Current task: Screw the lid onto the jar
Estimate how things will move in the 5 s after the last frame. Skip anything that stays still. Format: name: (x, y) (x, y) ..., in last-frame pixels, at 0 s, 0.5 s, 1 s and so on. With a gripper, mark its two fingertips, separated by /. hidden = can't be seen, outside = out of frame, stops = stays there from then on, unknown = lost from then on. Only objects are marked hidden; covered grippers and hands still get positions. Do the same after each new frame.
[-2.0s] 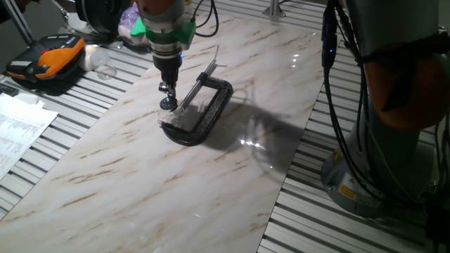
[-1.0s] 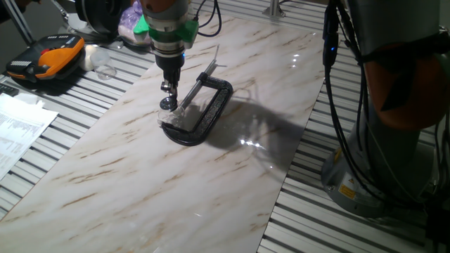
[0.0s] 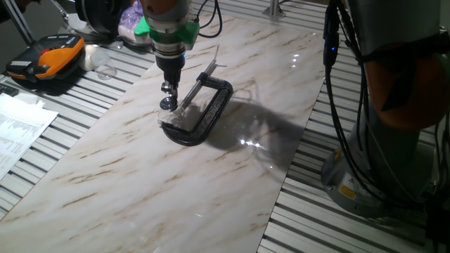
gripper: (173, 97)/(173, 97) (173, 98)/(173, 98) (173, 98)/(173, 98) (172, 99)/(173, 96) (168, 102)/(176, 91) (166, 104)/(177, 90) (165, 104)/(176, 89) (166, 104)/(174, 94) (163, 108)/(174, 93) stops

